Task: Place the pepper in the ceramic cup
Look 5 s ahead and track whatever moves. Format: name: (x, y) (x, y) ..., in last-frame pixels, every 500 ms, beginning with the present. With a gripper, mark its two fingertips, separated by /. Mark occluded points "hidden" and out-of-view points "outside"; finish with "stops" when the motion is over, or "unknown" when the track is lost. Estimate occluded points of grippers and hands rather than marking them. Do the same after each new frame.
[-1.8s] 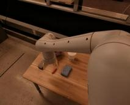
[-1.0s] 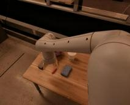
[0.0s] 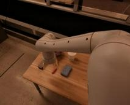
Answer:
robot's right gripper: (45, 69)/(57, 68) (44, 67)/(57, 66) (42, 60)/(54, 62) (44, 60)/(56, 62) (44, 60)/(56, 63) (45, 60)/(57, 62) (45, 60)/(57, 62) (43, 59)/(55, 61) (42, 60)/(53, 60) (50, 62)/(62, 61) (53, 60)/(64, 60)

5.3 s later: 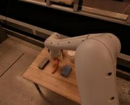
red chili pepper: (56, 66) (56, 66) (56, 66) (55, 66) (54, 66) (52, 63) (51, 57) (52, 54) (56, 50) (61, 46) (69, 43)
robot's right gripper: (51, 60)/(61, 60) (49, 62)/(60, 61) (51, 62)/(61, 62) (53, 63)/(58, 63) (55, 62)/(55, 62) (53, 59)/(53, 59) (53, 52)/(54, 52) (53, 49)/(54, 49) (56, 47)/(56, 47) (64, 40)/(65, 40) (73, 39)/(74, 39)

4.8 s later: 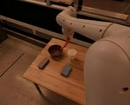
red chili pepper: (66, 42) (74, 44) (76, 43) (78, 42) (78, 41) (77, 41) (77, 44) (79, 45) hidden hidden hidden
robot's right gripper: (70, 38)/(70, 39) (77, 39)/(77, 40) (79, 39)/(80, 39) (79, 39)/(80, 39) (82, 36)/(83, 36) (78, 37)/(79, 37) (79, 41)/(80, 41) (80, 41)/(81, 41) (78, 41)/(78, 41) (77, 42)/(78, 42) (76, 43)/(77, 43)

